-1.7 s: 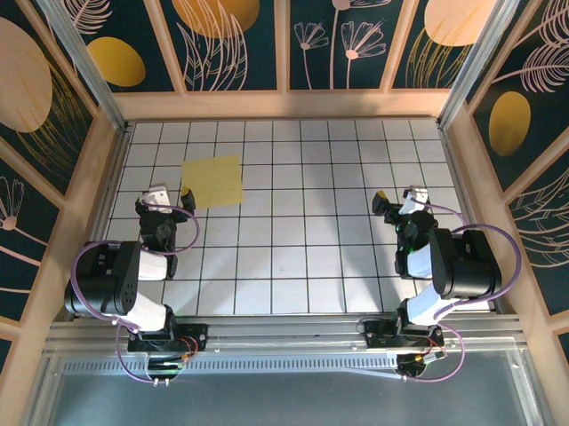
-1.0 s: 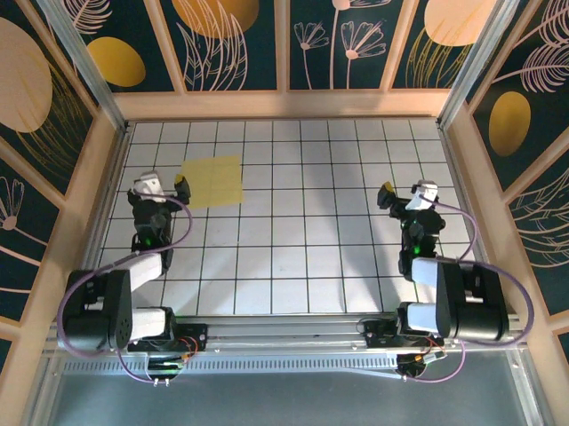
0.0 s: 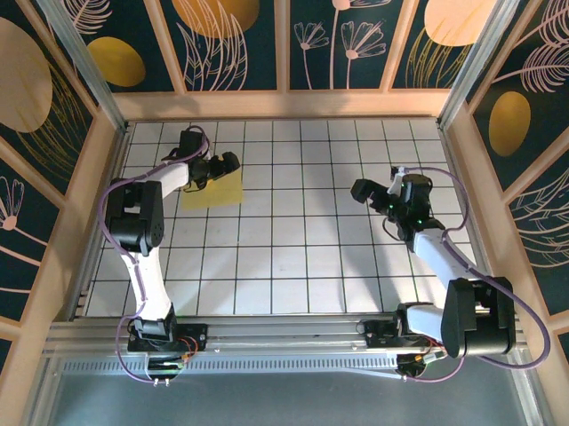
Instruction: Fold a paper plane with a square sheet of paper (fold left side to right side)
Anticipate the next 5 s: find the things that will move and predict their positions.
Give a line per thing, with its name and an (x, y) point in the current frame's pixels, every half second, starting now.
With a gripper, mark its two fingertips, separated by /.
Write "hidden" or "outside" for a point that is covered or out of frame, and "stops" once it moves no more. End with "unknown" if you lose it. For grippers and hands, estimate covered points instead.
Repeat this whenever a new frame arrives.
yellow square paper sheet: (212, 181) (212, 183) (236, 201) (269, 218) (288, 230) (288, 232) (288, 232) (288, 231) (291, 225) (298, 211) (305, 197)
robot's left gripper: (212, 177)/(235, 166) (215, 183)/(236, 171) (238, 200)/(257, 189) (275, 221)/(295, 208) (291, 230)/(310, 215) (279, 227)/(299, 212) (264, 248)/(277, 239) (264, 247)/(277, 240) (265, 247)/(278, 239) (264, 245)/(279, 235) (232, 218)/(245, 205)
robot's right gripper: (355, 186)/(377, 196) (355, 184)/(378, 194) (355, 185)/(379, 195) (354, 186)/(378, 196) (355, 187)/(378, 197) (335, 187)/(362, 193) (297, 201)/(325, 198) (291, 215)/(317, 210) (288, 225)/(309, 220) (291, 227)/(299, 225) (300, 205)/(305, 205)

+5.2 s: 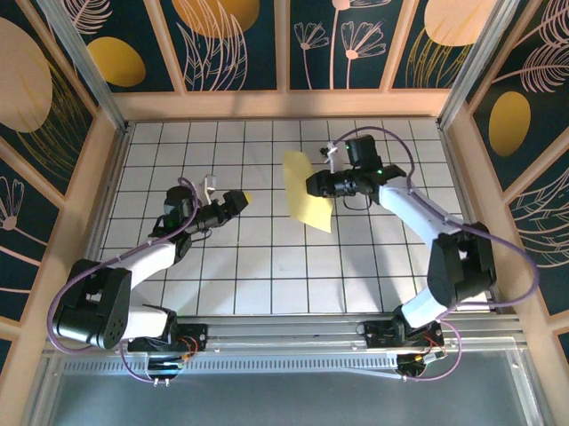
yellow square paper sheet: (308, 191) (292, 189) (284, 197) (282, 212) (279, 226) (278, 224) (280, 224) (289, 221) stops
robot's left gripper: (238, 207)/(250, 198) (250, 175)/(256, 181) (265, 175)/(265, 178) (264, 183)/(264, 183) (258, 225)/(258, 225) (257, 223)/(257, 223) (259, 222)/(267, 218) (279, 214)/(290, 207) (280, 218)/(287, 214) (279, 220)/(282, 218) (280, 220)/(282, 219)
robot's right gripper: (304, 189)/(309, 189) (297, 185)/(299, 183) (288, 181)/(290, 179) (303, 173)/(316, 170) (316, 194)/(325, 195) (305, 219)/(305, 219) (305, 222)/(305, 222) (305, 222)/(305, 222) (305, 222)/(305, 222) (309, 215)/(312, 216) (295, 217)/(304, 219)

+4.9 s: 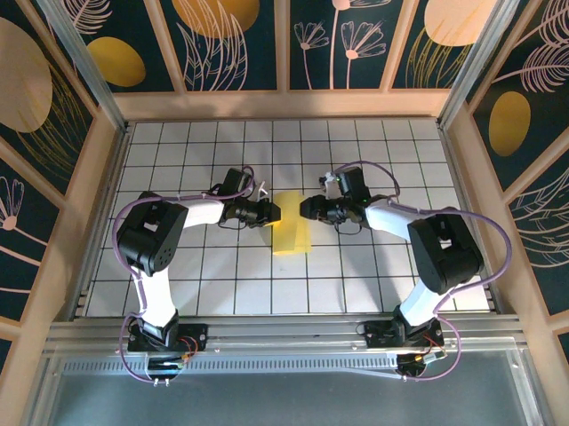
robot's left gripper: (280, 220)/(282, 219) (280, 220)/(283, 219) (276, 219)/(284, 215) (266, 212)/(279, 208) (271, 221)/(284, 217) stops
robot's right gripper: (299, 213)/(309, 215) (293, 221)/(296, 222) (298, 219)/(298, 219) (303, 218)/(303, 218) (305, 218)/(305, 218) (304, 218)/(309, 219) (318, 206)/(327, 208) (321, 210)/(331, 212) stops

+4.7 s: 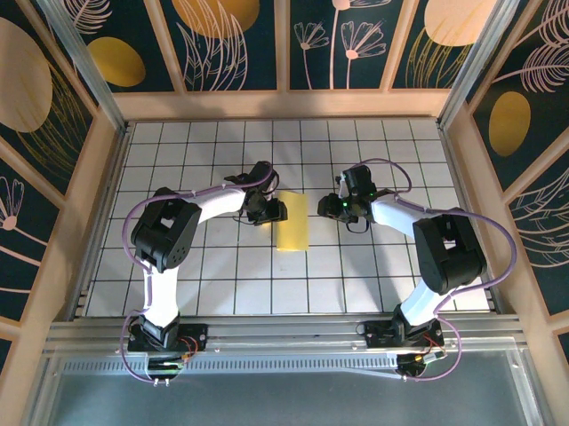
robot's left gripper: (270, 222)/(283, 220) (270, 222)/(283, 220) (270, 222)/(283, 220) (270, 222)/(283, 220) (270, 223)/(283, 220) (270, 223)/(283, 221) (270, 223)/(283, 221) (270, 223)/(283, 221) (270, 223)/(283, 221) (270, 219)/(285, 217) (284, 210)/(290, 209)
robot's right gripper: (320, 211)/(330, 214) (319, 210)/(328, 213) (313, 212)/(316, 213) (308, 215)/(311, 216) (306, 219)/(309, 219) (308, 217)/(311, 218) (308, 217)/(311, 218) (302, 218)/(303, 218) (302, 225)/(302, 225) stops

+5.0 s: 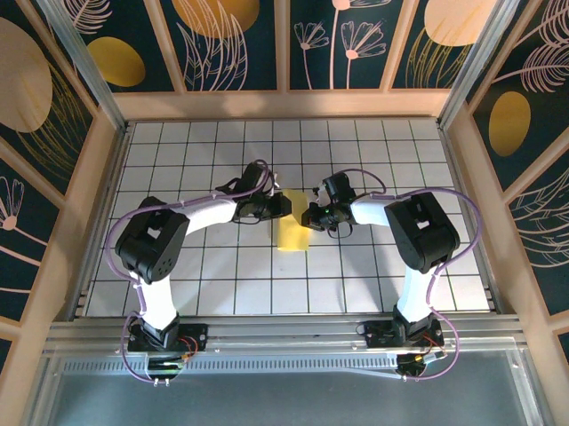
robot's left gripper: (286, 211)/(290, 210) (280, 219)/(281, 218) (276, 218)/(276, 218) (286, 213)/(286, 213) (285, 219)/(286, 219) (285, 218)/(285, 218) (286, 219)/(286, 219) (286, 220)/(286, 220) (281, 232)/(281, 232) (279, 234)/(279, 234) (286, 231)/(286, 231)
robot's right gripper: (302, 225)/(302, 225) (302, 225)/(303, 225) (303, 225)/(303, 225) (303, 225)/(303, 225) (302, 225)/(303, 225) (301, 217)/(301, 217) (289, 207)/(289, 207) stops

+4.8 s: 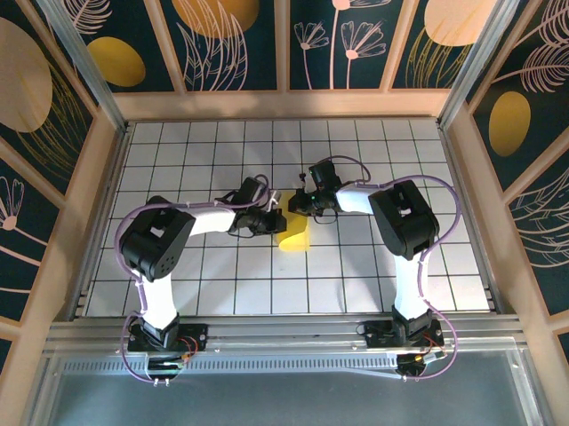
robot's left gripper: (285, 228)/(285, 228) (284, 235)/(284, 235) (282, 246)/(282, 246) (281, 249)/(281, 249) (279, 253)/(279, 253) (272, 243)/(272, 243) (283, 237)/(283, 237) (285, 238)/(285, 238) (286, 238)/(286, 238) (287, 235)/(287, 235) (285, 212)/(285, 212)
robot's right gripper: (290, 210)/(290, 210) (290, 210)/(290, 210) (290, 210)/(290, 210) (290, 210)/(290, 210) (290, 210)/(290, 210) (289, 211)/(289, 211) (289, 210)/(289, 210) (289, 209)/(290, 209) (295, 222)/(295, 222) (294, 236)/(294, 236) (295, 236)/(295, 236)

